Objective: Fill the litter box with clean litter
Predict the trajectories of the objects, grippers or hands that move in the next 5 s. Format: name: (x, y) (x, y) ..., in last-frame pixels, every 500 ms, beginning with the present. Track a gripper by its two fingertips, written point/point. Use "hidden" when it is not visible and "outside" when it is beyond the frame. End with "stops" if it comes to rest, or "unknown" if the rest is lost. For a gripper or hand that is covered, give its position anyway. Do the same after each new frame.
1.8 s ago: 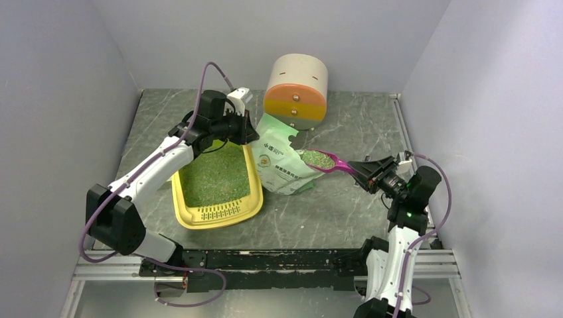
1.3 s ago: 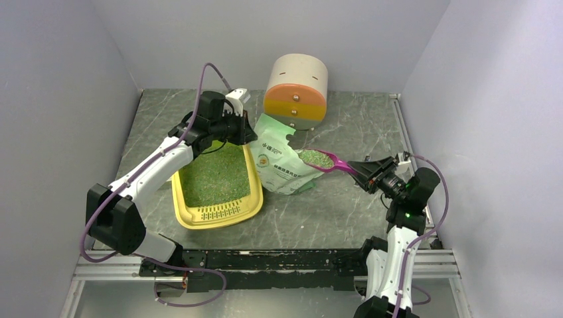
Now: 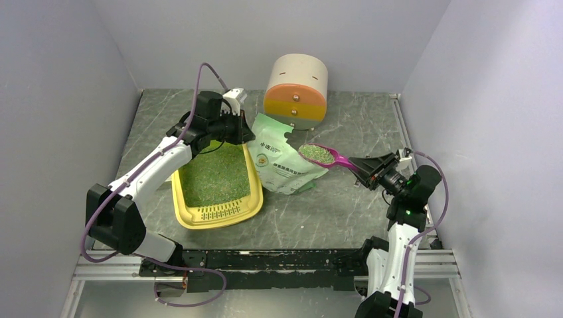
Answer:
magenta litter scoop: (327, 158) (326, 155) (321, 154) (309, 157) (289, 164) (268, 171) (251, 174) (246, 162) (241, 151) (238, 143) (238, 142)
robot's left gripper: (254, 136)/(254, 136) (254, 136)/(254, 136) (250, 133)/(259, 135) (240, 124)/(257, 128) (213, 114)/(237, 114) (205, 114)/(231, 112) (191, 112)/(219, 108) (184, 113)/(214, 110) stops
robot's right gripper: (349, 159)/(348, 163) (350, 156)/(348, 160) (347, 153)/(345, 157) (333, 156)/(332, 160) (320, 157)/(319, 161) (295, 164)/(295, 168) (267, 174)/(268, 177) (253, 162)/(255, 166) (250, 149)/(252, 153) (247, 146)/(251, 150) (245, 142)/(250, 146)

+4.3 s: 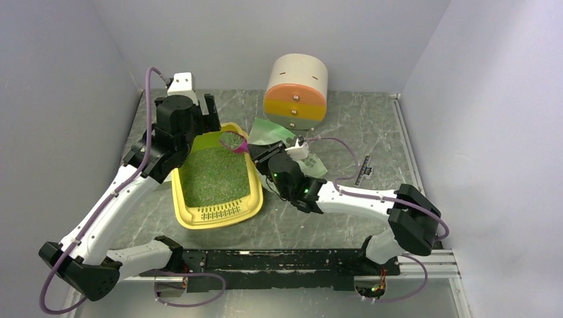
magenta litter scoop: (238, 144) (238, 142) (239, 140) (244, 141) (247, 150) (243, 159) (222, 160) (215, 164) (220, 177) (239, 174) (229, 184)
robot's right gripper: (249, 146)/(252, 149) (245, 143)/(249, 146) (245, 142)/(250, 145) (252, 142)/(257, 146) (256, 151)/(260, 154) (250, 159)/(256, 161) (227, 158)/(232, 159) (219, 161)/(225, 161) (223, 174)/(230, 174) (240, 167)/(246, 166) (232, 183)/(238, 182)

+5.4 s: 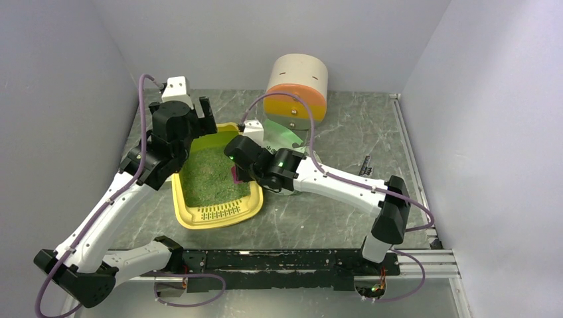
magenta litter scoop: (239, 173) (237, 175) (234, 177) (235, 178) (249, 172) (288, 165) (316, 164) (317, 164) (313, 163) (309, 162) (307, 162)
robot's left gripper: (178, 116)/(209, 113) (175, 117)/(206, 112) (167, 116)/(198, 109) (172, 117)/(203, 110) (186, 116)/(216, 112) (215, 115)/(242, 116) (235, 119)/(259, 124) (243, 123)/(264, 131) (249, 127)/(267, 136) (257, 133)/(267, 140) (261, 136)/(262, 136)
robot's right gripper: (238, 169)/(245, 168) (228, 170)/(234, 170) (211, 186)/(217, 185) (234, 172)/(240, 171) (247, 167)/(253, 166) (304, 161)/(310, 161) (328, 161)/(336, 162) (329, 152)/(336, 154) (318, 158)/(324, 159) (307, 156)/(313, 158) (307, 155)/(313, 156)

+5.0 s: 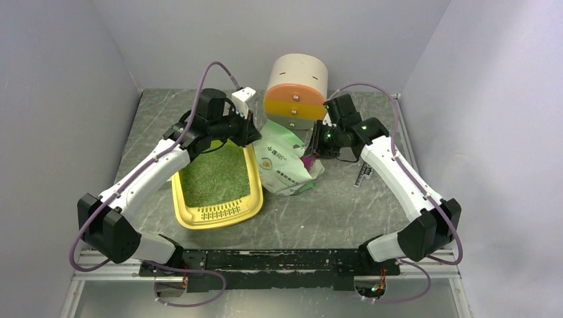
magenta litter scoop: (308, 162) (302, 162) (296, 163) (295, 163) (304, 162) (320, 164) (326, 166) (312, 164) (298, 162) (291, 161) (288, 162)
robot's right gripper: (307, 155)/(313, 156) (298, 158)/(303, 159) (296, 160)/(300, 162) (301, 159)/(304, 163) (312, 157)/(312, 161) (334, 159)/(334, 163) (339, 163)/(339, 167) (332, 162)/(334, 165) (295, 161)/(300, 163) (286, 156)/(291, 158) (296, 162)/(298, 165)

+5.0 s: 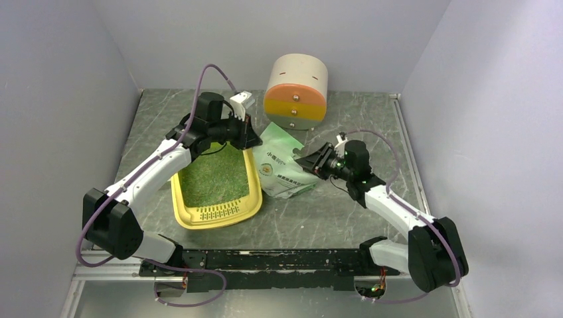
magenta litter scoop: (288, 162) (302, 164) (317, 167) (324, 167) (324, 169) (317, 173) (324, 171) (327, 169) (328, 166) (328, 161) (317, 162)
robot's right gripper: (296, 162)/(298, 165) (309, 160)/(310, 163) (329, 163)/(329, 166) (340, 163)/(340, 167) (338, 166)/(338, 170) (327, 169)/(326, 173) (340, 168)/(339, 172) (347, 167)/(345, 171) (349, 164)/(348, 168) (352, 157)/(350, 161) (341, 158)/(340, 162)

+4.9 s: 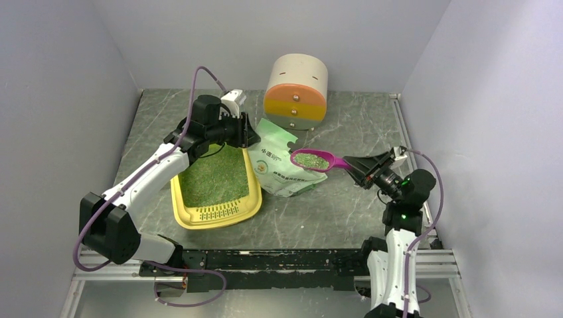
magenta litter scoop: (321, 161) (291, 169) (263, 171) (237, 164) (233, 147) (223, 145) (215, 146) (219, 143) (226, 138) (230, 135) (227, 133)
robot's left gripper: (252, 136)/(260, 138) (240, 126)/(258, 130) (209, 113)/(235, 111) (178, 118)/(207, 109) (171, 119)/(200, 109) stops
robot's right gripper: (344, 158)/(342, 161) (316, 161)/(315, 165) (281, 167)/(282, 171) (255, 159)/(257, 163) (250, 142)/(253, 146) (236, 140)/(240, 143) (219, 140)/(224, 143) (233, 138)/(238, 141) (242, 133)/(248, 136) (231, 133)/(238, 134) (227, 135)/(234, 135)

